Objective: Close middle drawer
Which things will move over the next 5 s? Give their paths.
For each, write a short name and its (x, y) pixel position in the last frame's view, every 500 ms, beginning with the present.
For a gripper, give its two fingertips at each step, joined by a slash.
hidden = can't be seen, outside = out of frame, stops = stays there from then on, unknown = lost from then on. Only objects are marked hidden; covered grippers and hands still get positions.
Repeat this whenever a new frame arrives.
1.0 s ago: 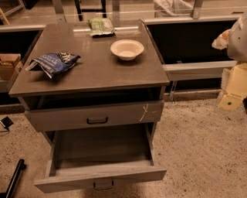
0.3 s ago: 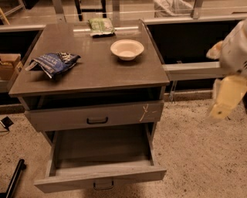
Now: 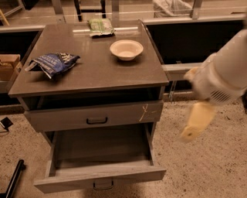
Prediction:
grey wooden drawer with black handle: (101, 157) (101, 157) (101, 157) (101, 157) (101, 157) (101, 157) (101, 157) (101, 157) (101, 157) (101, 156) (101, 152)
robot gripper: (185, 77)/(183, 140) (171, 102)/(169, 164) (171, 108)/(168, 169) (158, 136)/(155, 185) (149, 151)/(148, 178) (144, 163)/(144, 170) (137, 177)/(138, 180) (129, 191)/(129, 193) (120, 196)/(120, 196) (117, 191)/(117, 193) (118, 176)/(115, 196)

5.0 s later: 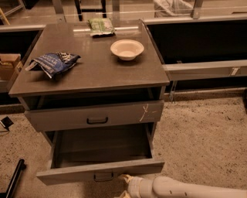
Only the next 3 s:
grey wooden drawer with black handle: (101, 152) (101, 147) (101, 145) (101, 145) (101, 142) (101, 138) (101, 133)
robot gripper: (118, 176)/(115, 196) (123, 169)/(119, 196) (121, 168)/(117, 196) (116, 167)/(113, 180) (116, 160)/(113, 176) (120, 152)/(114, 178) (123, 143)/(115, 180)

